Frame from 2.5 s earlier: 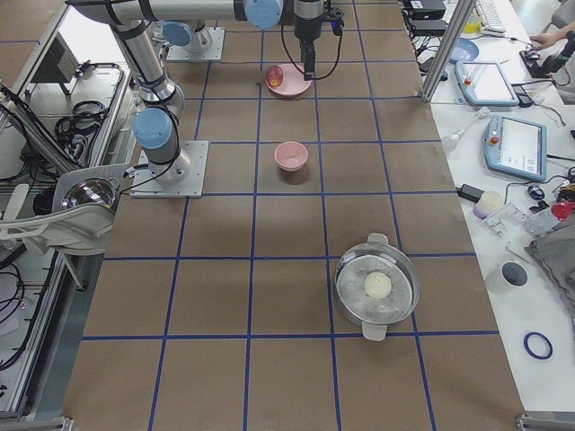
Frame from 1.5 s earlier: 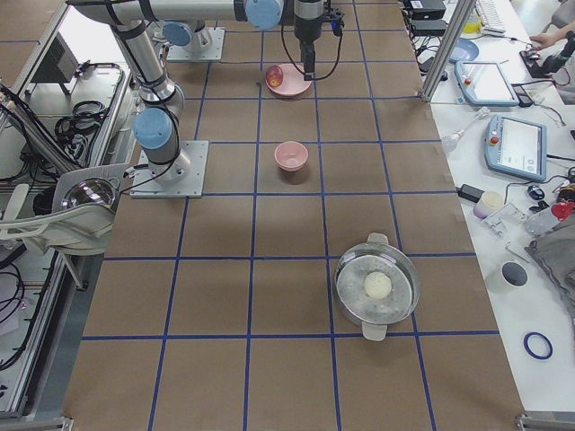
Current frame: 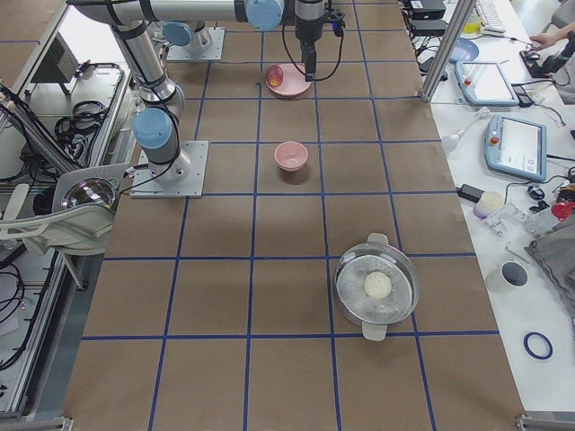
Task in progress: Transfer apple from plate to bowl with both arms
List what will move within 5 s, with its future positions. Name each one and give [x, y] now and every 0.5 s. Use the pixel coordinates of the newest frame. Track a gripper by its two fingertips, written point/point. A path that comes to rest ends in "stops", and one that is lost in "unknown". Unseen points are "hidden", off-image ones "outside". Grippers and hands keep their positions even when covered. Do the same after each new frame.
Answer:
red apple: [275, 76] [275, 76] [275, 76] [275, 76] hidden hidden hidden [292, 65] [305, 55] hidden hidden
pink bowl: [291, 156] [291, 156] [291, 156] [291, 156] [291, 156] [291, 156] [291, 156] [292, 155] [301, 147] [305, 126] [308, 105]
robot's left gripper: outside outside [300, 16]/[303, 28] [288, 44]/[291, 57] [280, 60]/[282, 74] [276, 68]/[277, 82] [276, 72]/[277, 82] [292, 62]/[293, 71] [305, 51]/[307, 60] [310, 46]/[313, 55] [307, 51]/[311, 60]
robot's right gripper: [305, 63]/[309, 80] [305, 63]/[308, 81] [305, 63]/[308, 81] [309, 73]/[312, 91] [312, 108]/[317, 129] [303, 139]/[308, 160] [297, 154]/[300, 175] [293, 164]/[295, 178] [298, 167]/[298, 168] [307, 142]/[307, 143] [306, 117]/[306, 118]

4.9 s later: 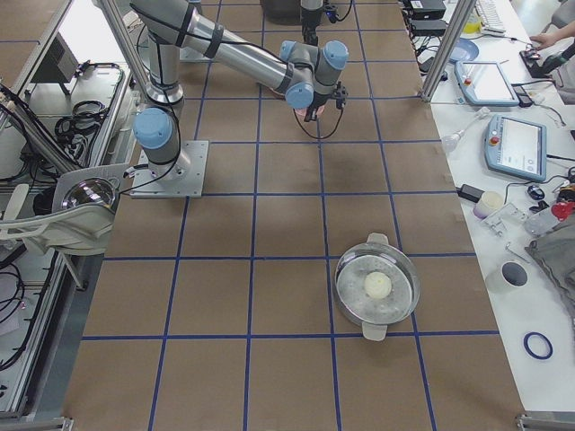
robot's left gripper: [307, 50]/[312, 59] [304, 54]/[309, 63] [303, 55]/[309, 64] [302, 60]/[308, 69] [300, 84]/[306, 93] [299, 97]/[304, 107] [298, 96]/[305, 108] [303, 78]/[309, 90] [298, 35]/[299, 47] outside/[299, 7] outside
robot's right gripper: [306, 119]/[306, 120] [300, 112]/[300, 112] [299, 108]/[298, 117] [312, 112]/[309, 129] [315, 117]/[311, 135] [313, 116]/[309, 134] [312, 114]/[311, 133] [313, 108]/[312, 127] [313, 89]/[312, 108] [308, 73]/[307, 91] [307, 67]/[305, 85]

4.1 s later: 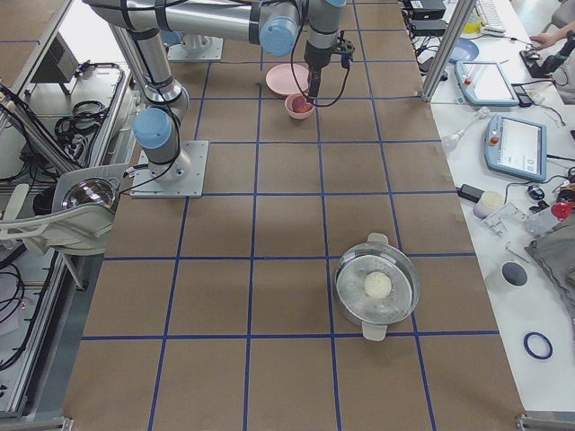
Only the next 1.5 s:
robot's left gripper: [297, 25]/[297, 37] outside/[300, 3] outside outside
robot's right gripper: [312, 85]/[311, 104] [308, 71]/[306, 90] [306, 64]/[304, 83] [303, 57]/[302, 76]

